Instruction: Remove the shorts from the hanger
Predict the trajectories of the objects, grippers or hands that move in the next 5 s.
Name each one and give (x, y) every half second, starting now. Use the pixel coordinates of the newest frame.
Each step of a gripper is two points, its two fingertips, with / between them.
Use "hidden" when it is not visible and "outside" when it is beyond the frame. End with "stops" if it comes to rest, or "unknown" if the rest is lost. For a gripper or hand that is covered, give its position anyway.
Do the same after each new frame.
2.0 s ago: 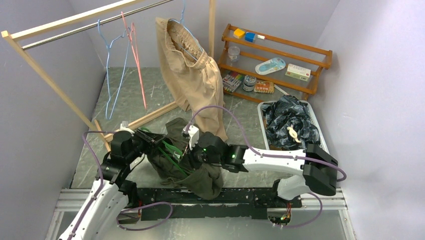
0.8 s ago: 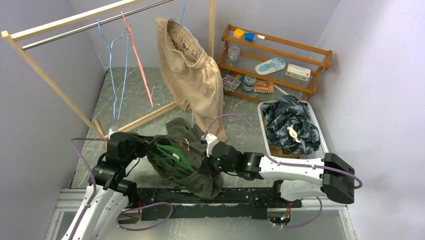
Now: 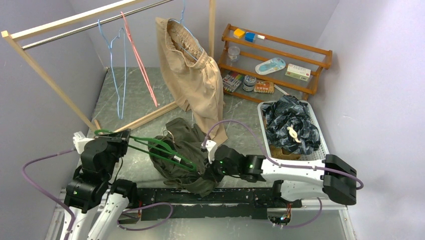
green plastic hanger: (149, 147) (150, 147) (154, 149) (159, 150) (164, 151) (164, 151) (164, 151) (164, 151) (162, 149) (163, 146) (170, 139)
olive green shorts: (186, 158) (192, 155) (197, 154) stops
robot's left gripper: (128, 131)/(128, 129) (123, 133)/(123, 131) (133, 132)/(133, 130) (142, 132)/(142, 130) (145, 132)/(145, 130) (146, 132)/(146, 130) (146, 132)/(146, 130) (145, 132)/(145, 130) (143, 129)/(143, 127) (142, 130)/(142, 128) (144, 138)/(143, 123)
robot's right gripper: (204, 176)/(204, 175) (228, 150)/(228, 149) (226, 149)/(235, 147) (195, 144)/(197, 142) (170, 150)/(170, 150) (167, 137)/(168, 136) (160, 136)/(166, 131) (194, 151)/(201, 140) (200, 178)/(206, 168) (201, 173)/(201, 173) (204, 176)/(204, 176)

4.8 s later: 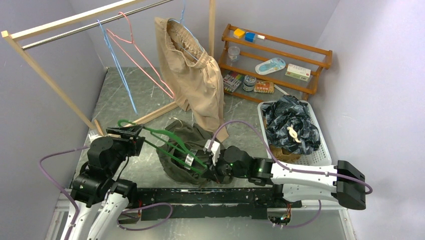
green plastic hanger: (165, 143) (177, 133) (179, 108) (172, 88) (163, 67) (151, 45) (145, 39) (141, 35) (141, 42) (150, 49) (154, 53)
robot's left gripper: (144, 136)/(143, 124) (144, 140)/(144, 124) (144, 145)/(147, 129) (144, 147)/(150, 130) (144, 148)/(150, 131) (145, 148)/(152, 131) (145, 149)/(151, 133) (142, 150)/(148, 133) (142, 150)/(149, 134) (137, 147)/(148, 131) (132, 146)/(144, 131)
robot's right gripper: (202, 174)/(202, 174) (206, 168)/(206, 168) (202, 146)/(202, 146) (198, 127)/(198, 127) (190, 107)/(190, 107) (177, 91)/(177, 91) (171, 86)/(171, 86) (169, 83)/(169, 83) (166, 87)/(169, 86) (174, 88)/(184, 83) (196, 146)/(204, 138)

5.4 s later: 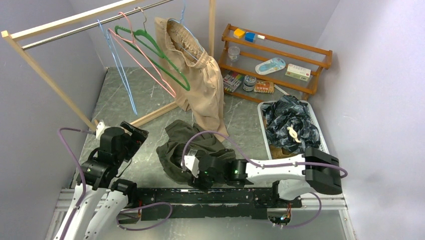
olive green shorts: (195, 156) (196, 153) (196, 152) (196, 152) (196, 152) (196, 153) (200, 156) (205, 154) (230, 141) (255, 122) (278, 108)
robot's left gripper: (136, 147)/(147, 132) (137, 147)/(147, 132) (139, 147)/(150, 132) (141, 147)/(151, 132) (142, 147)/(152, 133) (144, 148)/(155, 134) stops
robot's right gripper: (194, 186)/(196, 174) (191, 166)/(191, 166) (197, 147)/(203, 144) (193, 155)/(207, 143) (192, 153)/(206, 139) (191, 159)/(206, 149) (204, 158)/(206, 156) (208, 146)/(208, 146) (237, 128)/(238, 128) (272, 107)/(273, 107) (295, 91)/(296, 91)

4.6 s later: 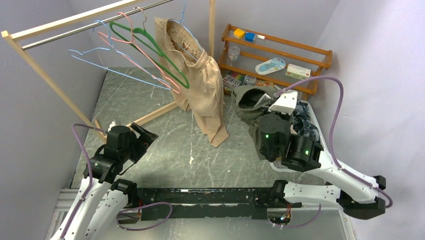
olive green shorts: (260, 117) (283, 106) (288, 132) (288, 137) (291, 135) (290, 135) (290, 137) (292, 140) (301, 144) (297, 145) (285, 142)
white laundry basket: (294, 137) (294, 137) (294, 137) (294, 137) (294, 137) (294, 137) (294, 137) (295, 137) (302, 140) (298, 140) (284, 137)
dark patterned garment: (291, 125) (291, 125) (288, 125) (287, 125) (287, 125) (287, 125) (287, 125) (287, 125) (292, 129) (289, 128) (274, 126)
robot's right gripper: (275, 103)/(276, 103) (301, 92)/(302, 93) (306, 131)/(306, 132) (297, 136)/(300, 138) (304, 114)/(318, 127) (305, 110)/(323, 125) (291, 97)/(306, 105) (271, 122)/(284, 130) (287, 127)/(300, 138) (277, 130)/(290, 140) (256, 126)/(270, 136)

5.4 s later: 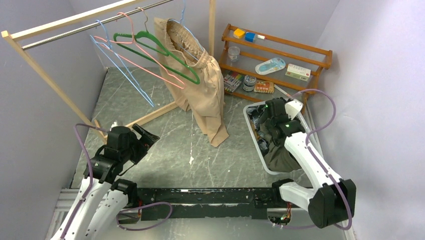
robot's right gripper: (267, 120)/(282, 131) (273, 127)/(288, 138) (271, 102)/(287, 112) (227, 92)/(243, 91) (203, 76)/(221, 69) (194, 67)/(208, 60) (194, 66)/(200, 62) (191, 65)/(196, 61) (187, 57)/(193, 53) stops

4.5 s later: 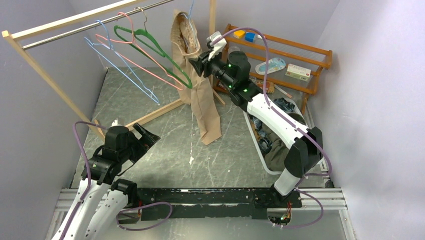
tan shorts: (195, 75) (195, 74) (195, 73) (198, 75) (200, 77) (200, 77) (200, 77) (196, 73) (195, 70) (195, 68) (201, 66)
light blue wire hanger: (190, 32) (190, 31) (190, 30) (194, 33) (197, 34) (196, 34) (195, 34) (190, 31) (189, 30) (192, 30) (205, 31)
robot's right gripper: (190, 59)/(195, 55) (188, 59)/(194, 54) (190, 55)/(196, 50) (193, 53)/(200, 49) (195, 52)/(201, 47) (193, 63)/(205, 57) (189, 57)/(207, 50) (193, 54)/(195, 54) (196, 53)/(196, 53) (195, 50)/(195, 50) (206, 53)/(206, 52)

